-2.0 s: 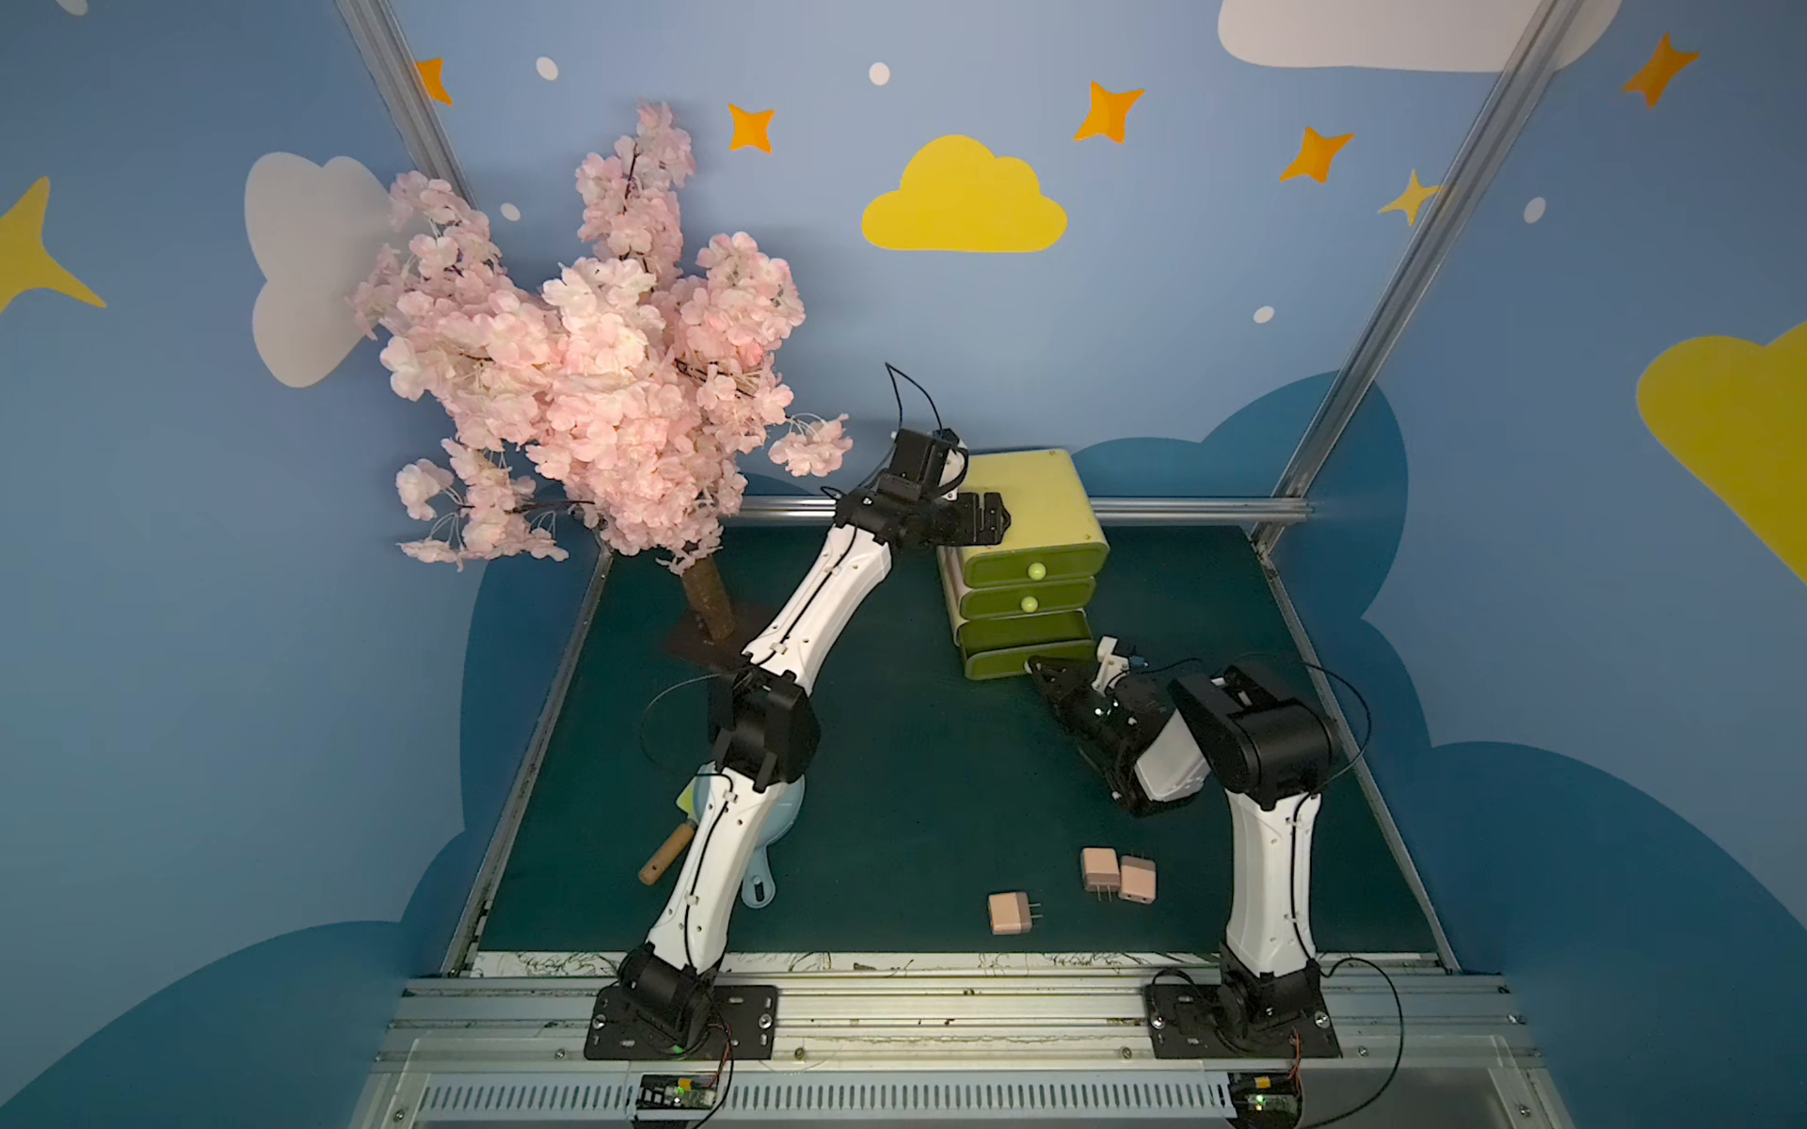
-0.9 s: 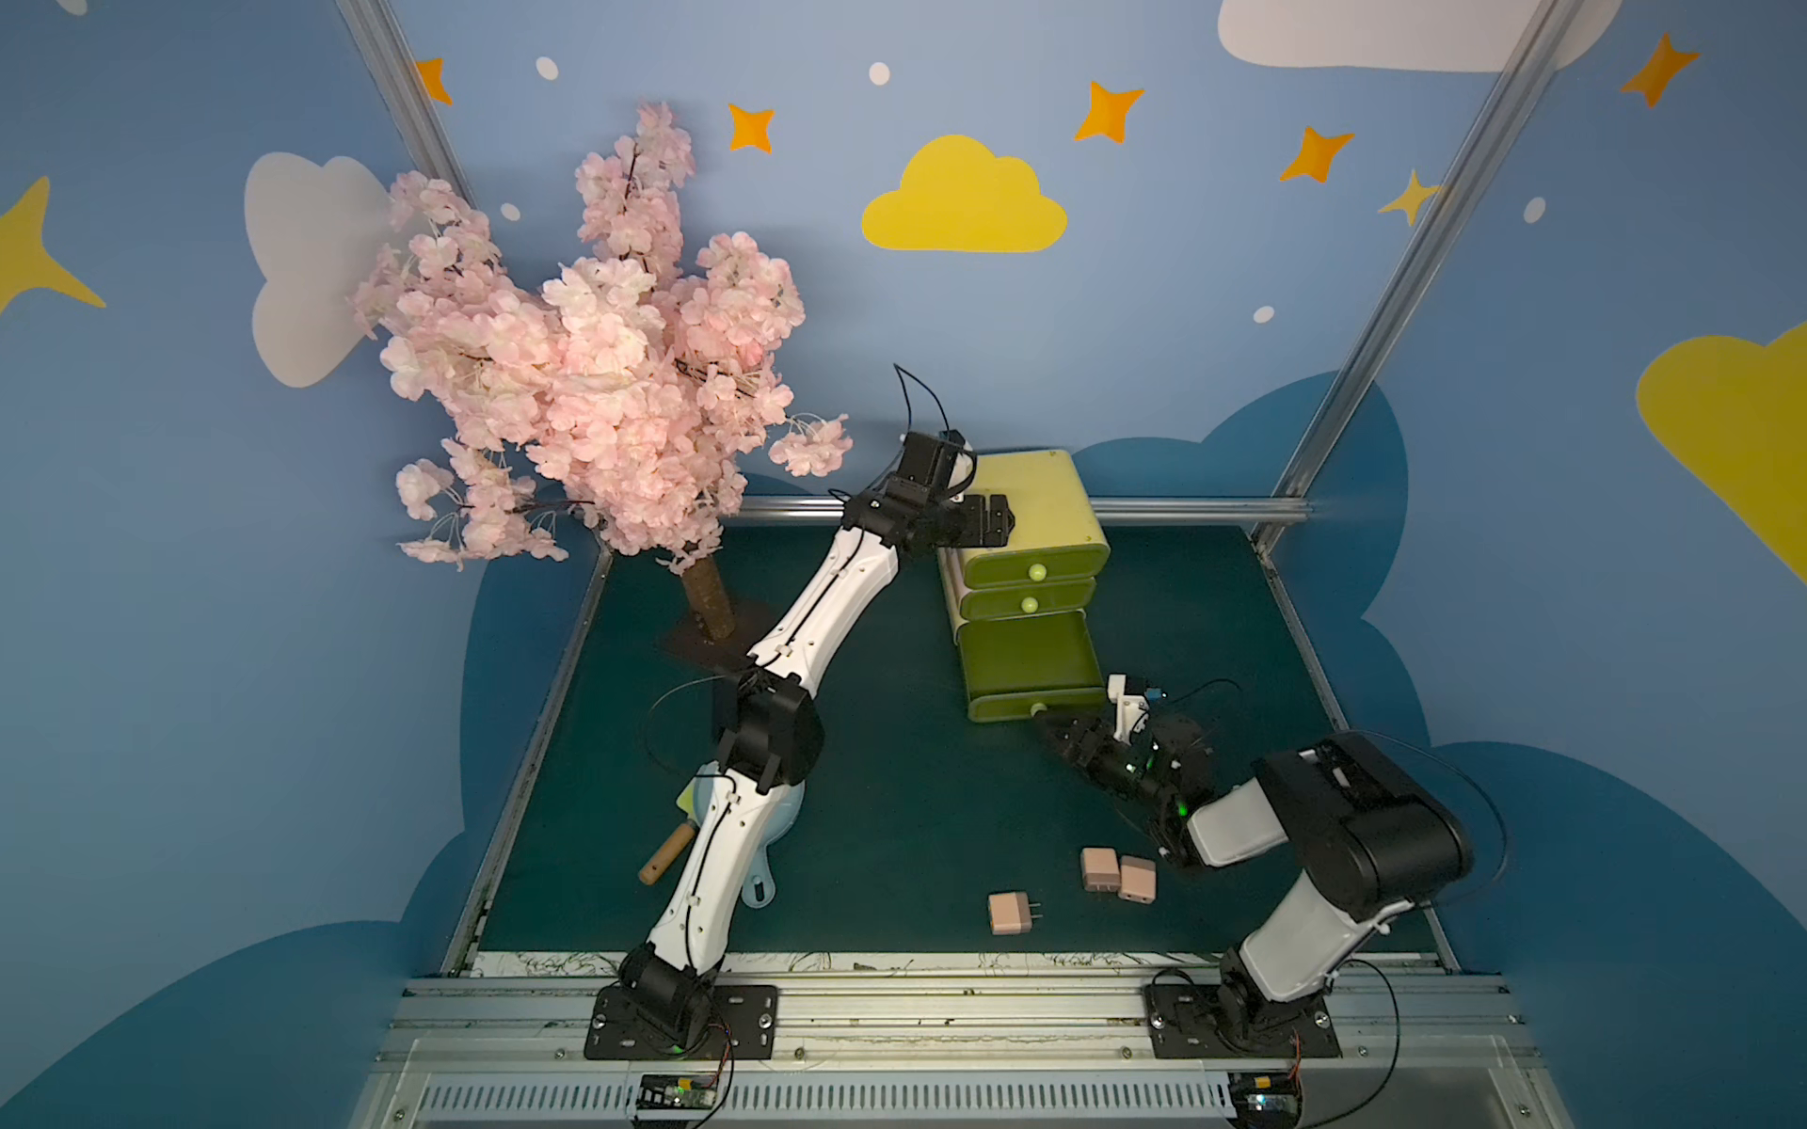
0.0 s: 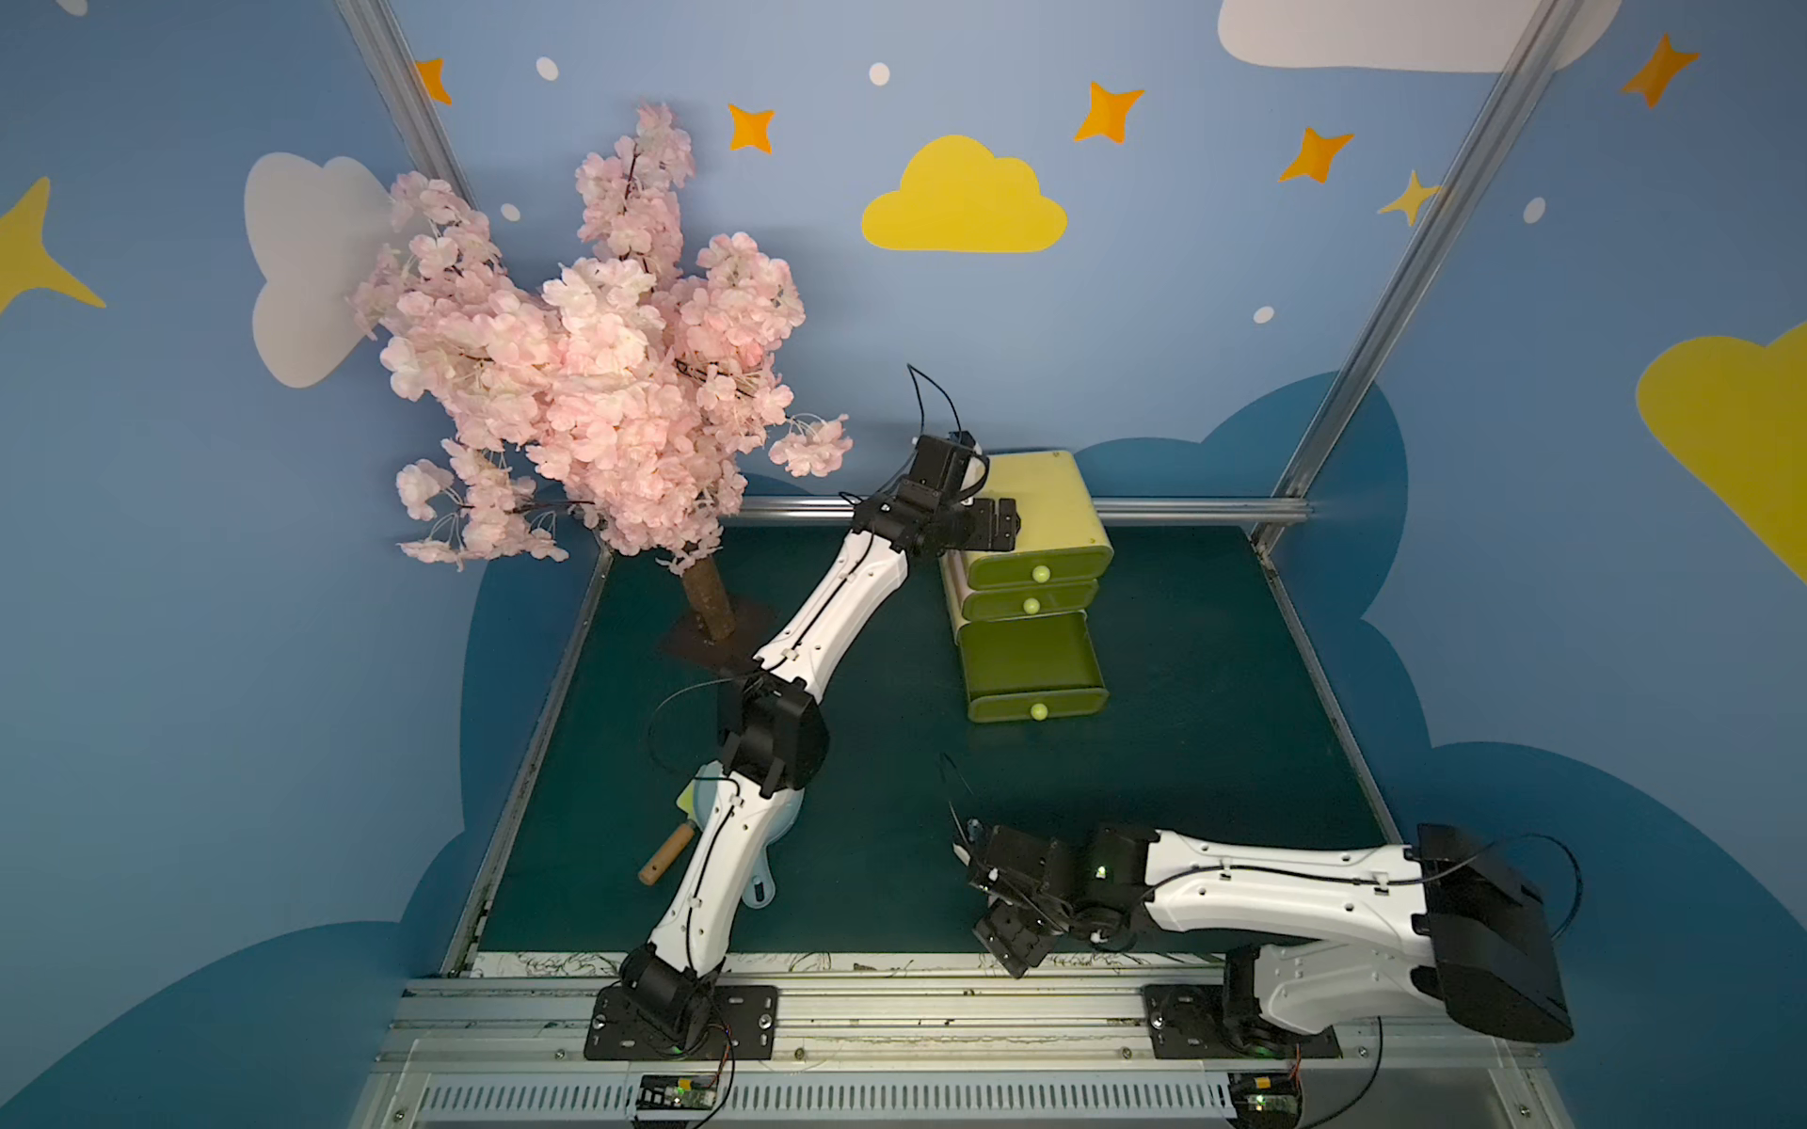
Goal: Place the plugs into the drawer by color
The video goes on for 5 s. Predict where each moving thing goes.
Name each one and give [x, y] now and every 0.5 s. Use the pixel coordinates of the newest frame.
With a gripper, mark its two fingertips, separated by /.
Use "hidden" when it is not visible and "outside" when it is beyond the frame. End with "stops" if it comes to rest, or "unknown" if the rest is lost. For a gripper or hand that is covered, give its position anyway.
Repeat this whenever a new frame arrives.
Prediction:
right gripper: [994, 943]/[1019, 962] [1001, 907]/[1026, 932] [1009, 880]/[1034, 905] [1008, 803]/[1026, 828] [980, 694]/[988, 717] [979, 663]/[984, 692] [1057, 839]/[1089, 843] [1080, 886]/[1116, 883] [1066, 865]/[1103, 862] [1044, 787]/[1081, 784] [1014, 715]/[1051, 710]

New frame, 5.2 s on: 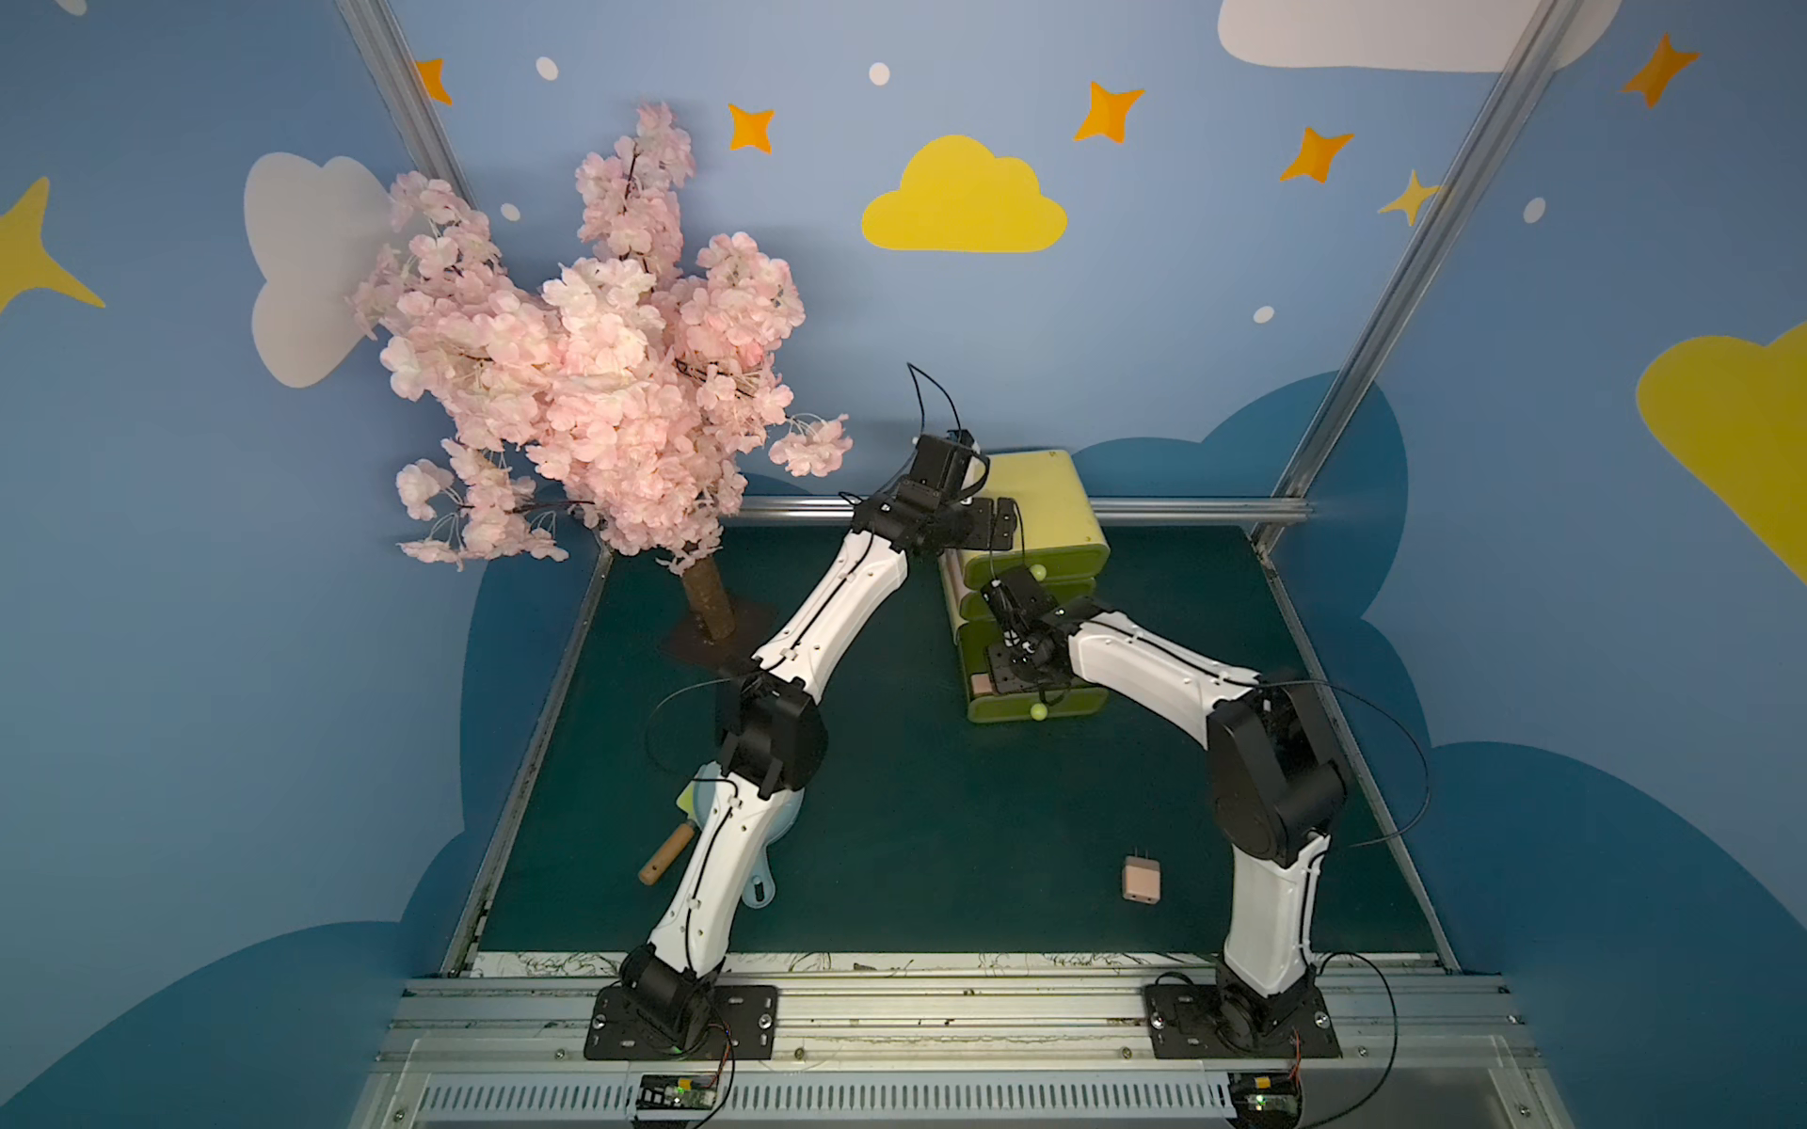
green drawer: [1031, 669] [1031, 669] [1031, 669] [1031, 669] [1031, 670] [1029, 666] [1024, 638] [1018, 612] [1014, 598] stops
pink plug: [985, 683] [985, 683] [985, 683] [985, 683] [986, 684] [987, 680] [981, 649] [977, 624] hidden hidden hidden
pink plug: hidden hidden [1036, 680] [1036, 680] [1035, 681] [1032, 677] [1027, 646] [1022, 621] hidden hidden hidden
pink plug: [1141, 881] hidden hidden hidden hidden hidden hidden [1062, 618] hidden hidden hidden
left gripper: [1014, 542]/[1014, 508] [1015, 544]/[1015, 508] [1018, 545]/[1018, 509] [1022, 547]/[1022, 513] [1023, 549]/[1023, 516] [1019, 548]/[1019, 514] [1019, 548]/[1019, 514] [1020, 548]/[1020, 514] [1022, 550]/[1022, 517] [1000, 627]/[1009, 578] [772, 786]/[775, 748]
right gripper: [1002, 686]/[1039, 680] [1077, 808]/[1116, 808] [1116, 869]/[1154, 873] [1085, 770]/[1121, 771] [1060, 685]/[1085, 694] [1062, 692]/[1066, 721] [1033, 682]/[1046, 686] [1011, 674]/[1031, 657] [1011, 669]/[1033, 652] [1136, 701]/[1151, 672] [1140, 743]/[1148, 714]

